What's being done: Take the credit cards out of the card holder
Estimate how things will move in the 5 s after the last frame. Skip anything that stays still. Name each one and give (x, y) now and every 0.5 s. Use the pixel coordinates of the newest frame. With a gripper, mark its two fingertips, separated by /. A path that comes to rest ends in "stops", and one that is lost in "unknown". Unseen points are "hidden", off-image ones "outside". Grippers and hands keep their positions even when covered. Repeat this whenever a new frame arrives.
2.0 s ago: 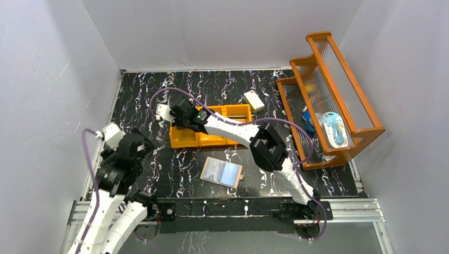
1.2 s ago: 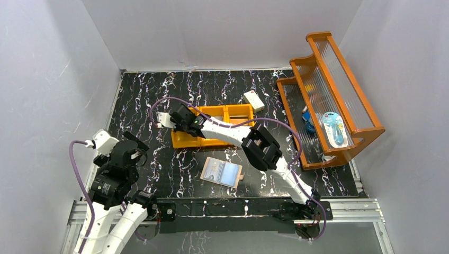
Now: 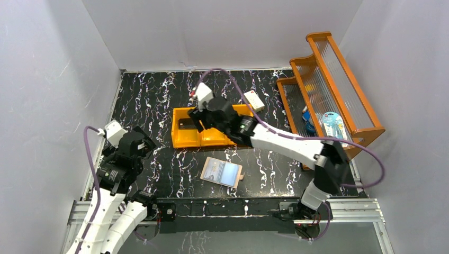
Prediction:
robot's left gripper: (125, 154)/(144, 140) (143, 149)/(164, 141) (172, 143)/(189, 138) (197, 165)/(211, 165) (201, 169)/(210, 170) (204, 173)/(210, 173) (208, 177)/(211, 177) stops
robot's right gripper: (192, 119)/(205, 108) (223, 153)/(237, 153) (232, 161)/(243, 167) (225, 166)/(233, 170) (218, 170)/(224, 173) (217, 171)/(222, 174) (217, 169)/(222, 172) (218, 171)/(223, 173) (219, 172)/(223, 174) stops

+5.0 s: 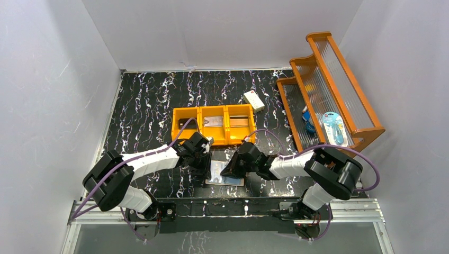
robot's left gripper: (209, 178)/(211, 178) (210, 178)/(212, 178) (211, 178)/(211, 178) (210, 173)/(218, 174) (213, 172)/(221, 173) (213, 174)/(219, 174) stops
robot's right gripper: (221, 173)/(222, 174) (223, 171)/(223, 171) (227, 171)/(227, 171) (231, 172)/(232, 173) (229, 171)/(234, 174) (229, 170)/(234, 174) (227, 167)/(233, 170) (228, 168)/(235, 171) (227, 170)/(230, 171) (229, 170)/(230, 170) (225, 170)/(226, 171)

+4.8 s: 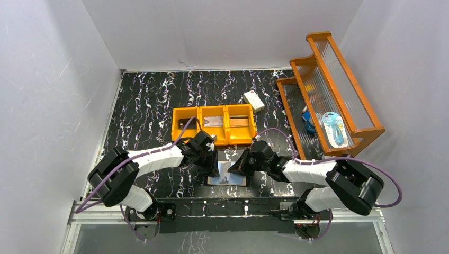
silver credit card: (226, 173) (226, 173) (226, 172) (230, 168) (233, 165) (234, 163) (227, 148) (217, 133) (209, 123) hidden hidden
robot's left gripper: (215, 176)/(219, 176) (217, 178)/(218, 178) (216, 177)/(218, 178) (213, 177)/(215, 177) (204, 173)/(212, 173) (173, 156)/(193, 154) (151, 144)/(173, 140) (142, 144)/(162, 137) (140, 145)/(160, 137) (136, 145)/(157, 136) (135, 145)/(156, 137)
robot's right gripper: (229, 169)/(229, 170) (225, 170)/(226, 171) (229, 171)/(229, 171) (232, 166)/(232, 166) (238, 164)/(238, 164) (236, 162)/(236, 162) (230, 146)/(230, 146) (222, 130)/(222, 130) (215, 125)/(215, 125) (212, 123)/(212, 123) (213, 119)/(213, 119)

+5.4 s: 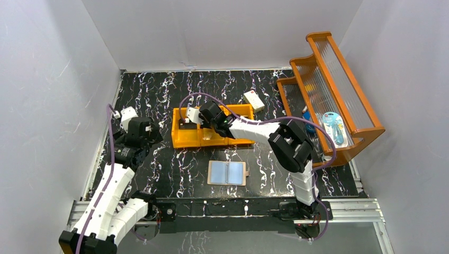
robot's left gripper: (131, 145)/(152, 135) (129, 145)/(150, 134) (130, 145)/(150, 134) (130, 145)/(151, 135) (131, 144)/(152, 134) (132, 144)/(152, 135) (132, 144)/(153, 135) (133, 145)/(153, 135) (134, 145)/(155, 135) (173, 148)/(188, 142) (197, 165)/(209, 164)
robot's right gripper: (214, 117)/(214, 117) (215, 119)/(215, 117) (212, 123)/(215, 114) (211, 121)/(221, 116) (211, 153)/(226, 151) (212, 170)/(228, 169) (210, 172)/(225, 171) (215, 172)/(224, 172) (207, 170)/(221, 170) (227, 172)/(240, 173) (230, 172)/(241, 175)

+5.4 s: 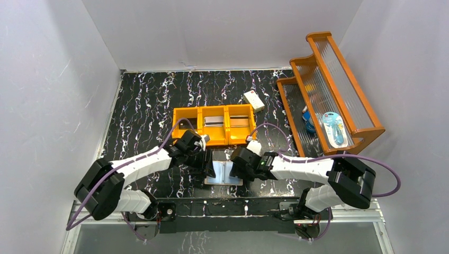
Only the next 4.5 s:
robot's left gripper: (207, 176)/(215, 176) (211, 181)/(216, 181) (211, 181)/(215, 181) (211, 181)/(215, 181) (211, 181)/(214, 181) (209, 180)/(215, 179) (194, 164)/(207, 162) (176, 162)/(196, 159) (144, 135)/(165, 128) (130, 132)/(153, 122)
robot's right gripper: (230, 173)/(241, 176) (227, 173)/(233, 175) (224, 170)/(226, 170) (226, 172)/(226, 172) (220, 172)/(223, 173) (236, 166)/(244, 169) (223, 168)/(230, 170) (228, 168)/(235, 167) (228, 136)/(246, 132) (264, 113)/(285, 117)

